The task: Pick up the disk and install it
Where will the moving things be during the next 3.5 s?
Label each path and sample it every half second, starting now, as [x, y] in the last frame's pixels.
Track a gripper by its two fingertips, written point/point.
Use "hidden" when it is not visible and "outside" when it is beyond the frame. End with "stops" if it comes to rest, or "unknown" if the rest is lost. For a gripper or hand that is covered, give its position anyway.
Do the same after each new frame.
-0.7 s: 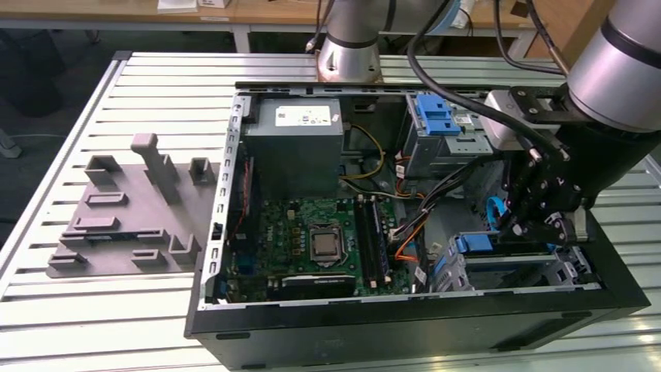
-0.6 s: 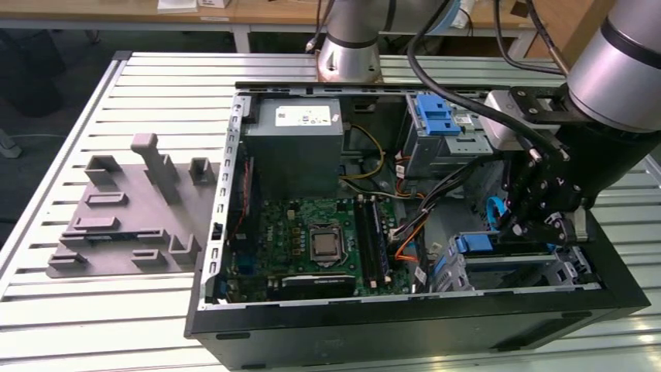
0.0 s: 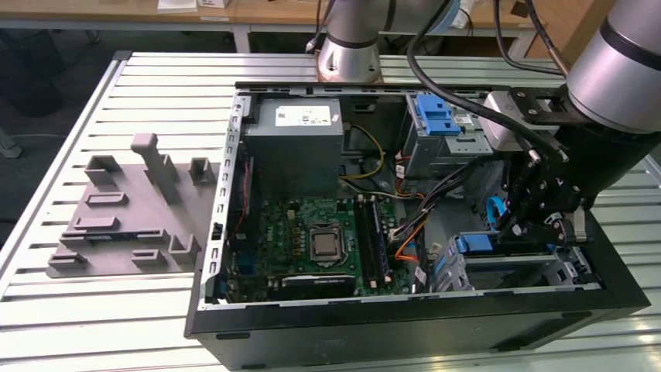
black robot gripper: [503, 237]/[499, 229] [501, 239]/[497, 232] [500, 241]/[496, 234] [500, 242]/[496, 235] [500, 243]/[496, 235] [504, 238]/[500, 231] [509, 233]/[505, 226] [513, 228]/[509, 221]

